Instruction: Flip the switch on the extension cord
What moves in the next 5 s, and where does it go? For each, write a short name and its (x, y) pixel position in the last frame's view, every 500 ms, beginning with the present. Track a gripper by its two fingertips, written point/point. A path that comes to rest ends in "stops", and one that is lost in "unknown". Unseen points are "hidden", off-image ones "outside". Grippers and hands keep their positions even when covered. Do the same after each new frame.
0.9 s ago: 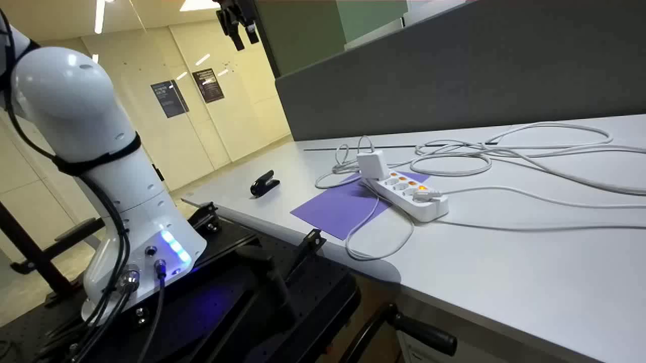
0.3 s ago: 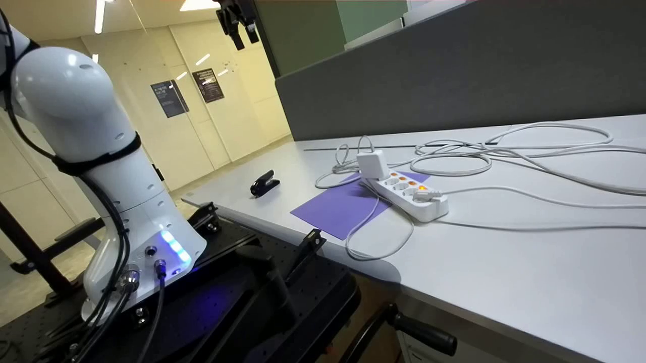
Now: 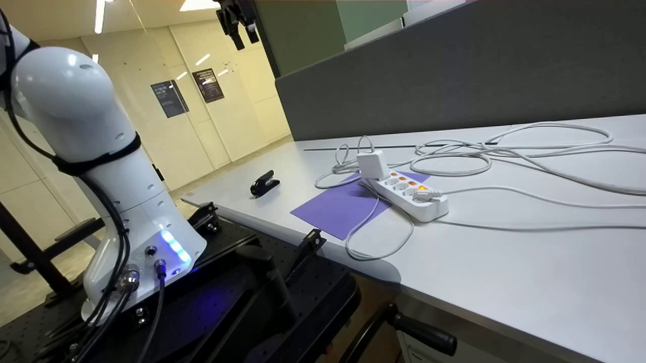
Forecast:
gripper: (256, 42)/(243, 48) (257, 42)/(243, 48) (281, 51)/(265, 56) (321, 61)/(305, 69) (337, 54)/(320, 65) (359, 76)/(340, 83) (376, 118)/(359, 117) (397, 140)/(391, 139) (410, 140)/(410, 140) (408, 153)/(408, 153) (414, 171)/(414, 171)

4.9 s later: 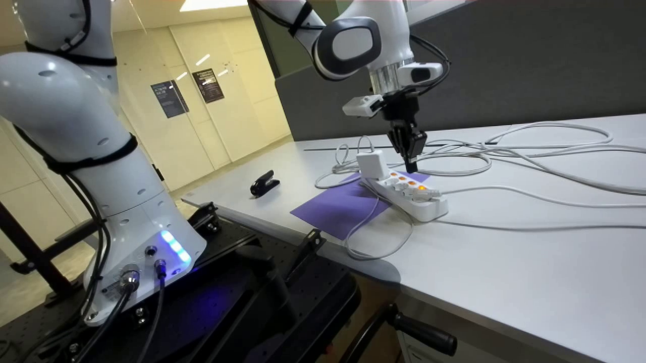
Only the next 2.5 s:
gripper: (413, 170)/(413, 170) (425, 177)/(425, 177) (430, 181)/(429, 181) (425, 182)/(425, 182) stops

